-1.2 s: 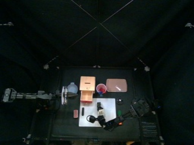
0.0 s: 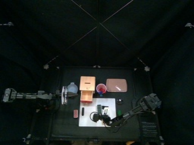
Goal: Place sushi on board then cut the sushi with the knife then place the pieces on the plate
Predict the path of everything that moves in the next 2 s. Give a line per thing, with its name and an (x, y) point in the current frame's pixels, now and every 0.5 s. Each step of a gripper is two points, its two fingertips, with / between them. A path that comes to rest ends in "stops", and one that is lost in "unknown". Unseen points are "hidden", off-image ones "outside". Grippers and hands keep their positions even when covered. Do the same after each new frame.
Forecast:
right gripper: (102, 107)/(104, 106) (106, 106)/(107, 103) (105, 99)/(105, 95) (102, 95)/(103, 91) (100, 94)/(100, 90)

